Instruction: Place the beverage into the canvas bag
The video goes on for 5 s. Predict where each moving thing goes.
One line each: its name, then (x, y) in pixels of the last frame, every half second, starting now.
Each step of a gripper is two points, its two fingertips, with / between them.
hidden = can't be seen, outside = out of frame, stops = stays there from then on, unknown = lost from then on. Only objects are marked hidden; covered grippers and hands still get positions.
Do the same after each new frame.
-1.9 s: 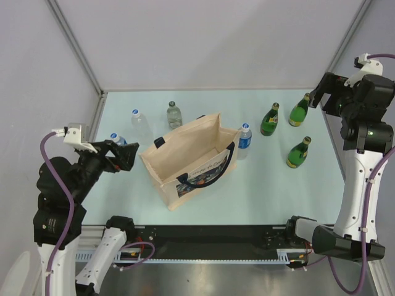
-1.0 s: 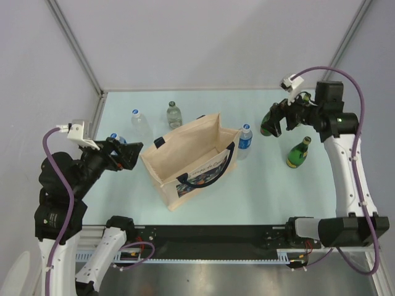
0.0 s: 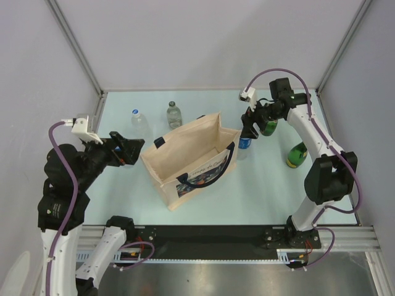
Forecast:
blue-label plastic water bottle: (244, 142) (245, 143) (248, 140) (261, 106) (247, 101) (227, 110) (220, 134) (216, 159) (215, 155) (213, 149) (210, 144)
beige canvas bag: (190, 161) (190, 161) (190, 161) (190, 161) (190, 161) (191, 161) (193, 164) (194, 168) (192, 162) (192, 153) (190, 148)
robot's left gripper: (121, 139)/(143, 139) (122, 139)/(143, 139) (132, 143)/(152, 141) (143, 142)/(162, 142) (151, 146)/(171, 149) (161, 146)/(161, 146) (166, 149)/(166, 149) (170, 154)/(170, 154) (170, 150)/(170, 150) (162, 143)/(170, 143) (148, 131)/(167, 142)
robot's right gripper: (241, 136)/(246, 124) (242, 132)/(244, 127) (247, 129)/(250, 124) (261, 90)/(266, 83) (244, 86)/(249, 78) (221, 99)/(225, 90) (210, 119)/(212, 111) (215, 152)/(215, 144) (214, 148)/(215, 141) (213, 144)/(214, 137) (207, 139)/(208, 132)

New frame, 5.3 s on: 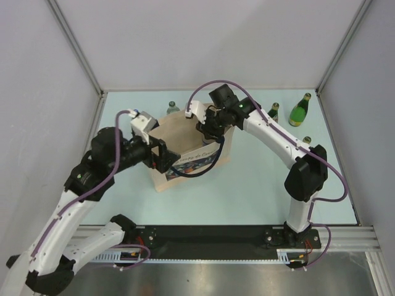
blue-label plastic water bottle: (209, 141) (209, 141) (209, 139) (209, 139) (209, 139) (210, 141) (213, 147) (217, 152) stops
beige canvas bag: (189, 146) (189, 146) (189, 146) (189, 146) (189, 146) (190, 148) (193, 155) (194, 162) stops
robot's left gripper: (162, 142)/(180, 155) (171, 140)/(188, 156) (183, 146)/(193, 156) (189, 153)/(190, 153) (191, 155)/(191, 155) (193, 157)/(193, 157) (198, 159)/(198, 159) (198, 163)/(202, 168) (167, 136)/(187, 148) (141, 133)/(165, 139) (139, 137)/(163, 142)
robot's right gripper: (207, 137)/(208, 131) (202, 125)/(205, 113) (218, 113)/(226, 98) (222, 123)/(231, 115) (226, 119)/(226, 119) (229, 119)/(229, 119) (237, 125)/(237, 125) (241, 133)/(243, 130) (250, 128)/(259, 117) (275, 108)/(290, 102) (273, 103)/(288, 100)

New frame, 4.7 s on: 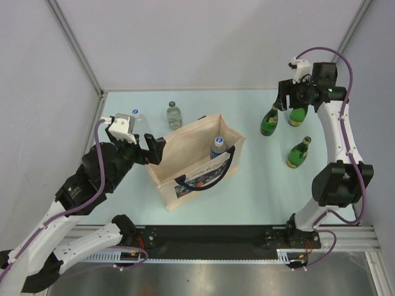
green glass bottle: (270, 121) (270, 121) (270, 121) (270, 121) (269, 114) (256, 97) (227, 111) (204, 129) (195, 143) (197, 149) (203, 146)
robot's left gripper: (140, 135)/(165, 140) (137, 138)/(161, 142) (137, 139)/(162, 142) (137, 139)/(161, 143) (136, 139)/(161, 142) (136, 139)/(161, 142) (134, 139)/(158, 142) (130, 142)/(155, 145) (128, 145)/(152, 147) stops
robot's right gripper: (275, 105)/(290, 101) (270, 107)/(284, 104) (268, 109)/(279, 107) (270, 108)/(275, 107) (269, 105)/(275, 103) (254, 70)/(260, 65) (217, 92)/(221, 86) (194, 112)/(197, 105) (182, 129)/(184, 123) (188, 144)/(190, 139) (196, 137)/(198, 131)

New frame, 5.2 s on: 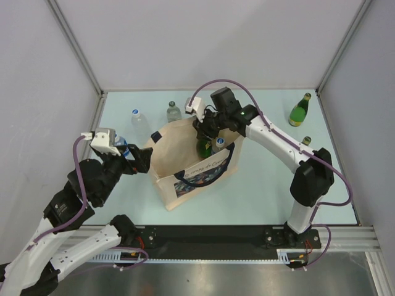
robot's left gripper: (127, 145)/(151, 147) (130, 145)/(154, 147) (130, 145)/(154, 147) (130, 145)/(154, 147) (130, 145)/(154, 147) (130, 145)/(154, 147) (135, 142)/(159, 144) (134, 128)/(159, 130) (144, 95)/(165, 93) (163, 98)/(180, 96) (164, 103)/(179, 103)
robot's right gripper: (198, 136)/(200, 131) (204, 141)/(206, 136) (204, 144)/(206, 139) (203, 146)/(206, 137) (197, 144)/(200, 131) (200, 143)/(201, 130) (212, 163)/(212, 160) (217, 170)/(216, 168) (213, 165)/(213, 161) (218, 168)/(217, 165) (220, 166)/(220, 163)

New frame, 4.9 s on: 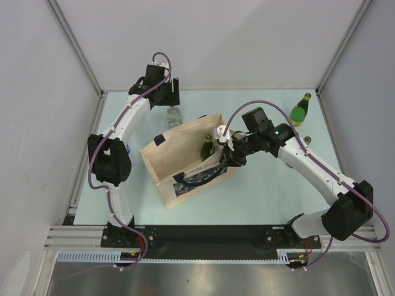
clear glass bottle: (174, 117) (174, 117) (174, 117) (173, 114) (168, 103) (165, 99) (173, 111) (183, 127) (187, 135) (190, 143) (193, 148)
robot's left gripper: (164, 102)/(179, 102) (168, 106)/(178, 106) (172, 105)/(175, 105) (171, 104)/(176, 105) (163, 88)/(169, 88) (159, 82)/(165, 83) (167, 89)/(173, 91) (180, 110)/(185, 113) (184, 123)/(189, 126) (189, 127)/(194, 130) (194, 131)/(198, 134)
robot's right gripper: (220, 166)/(220, 163) (220, 164)/(220, 160) (220, 162)/(220, 159) (221, 160)/(222, 153) (223, 150)/(225, 139) (229, 142)/(232, 131) (236, 136)/(240, 125) (226, 162)/(224, 142) (215, 164)/(211, 151) (216, 163)/(216, 163) (217, 162)/(217, 162)

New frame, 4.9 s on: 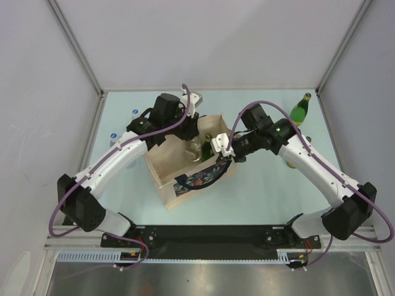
clear glass bottle: (193, 147) (193, 152) (194, 154) stops
green glass bottle: (299, 111) (299, 111) (299, 111) (299, 111) (299, 111) (299, 111) (299, 111) (298, 111) (294, 111) (269, 102) (249, 101)
robot's left gripper: (194, 130)/(198, 133) (195, 142)/(199, 145) (193, 140)/(202, 146) (180, 125)/(198, 136) (159, 114)/(181, 122) (149, 113)/(173, 120) (154, 112)/(178, 118) (156, 110)/(179, 116) (154, 109)/(178, 116) (149, 114)/(172, 120) (148, 122)/(171, 128)
robot's right gripper: (217, 162)/(217, 162) (220, 165)/(218, 156) (237, 131)/(240, 114) (280, 95)/(296, 91) (302, 94)/(321, 97) (300, 99)/(315, 100) (298, 97)/(310, 97) (301, 99)/(307, 99) (299, 99)/(305, 99) (273, 87)/(279, 84) (249, 79)/(255, 74)

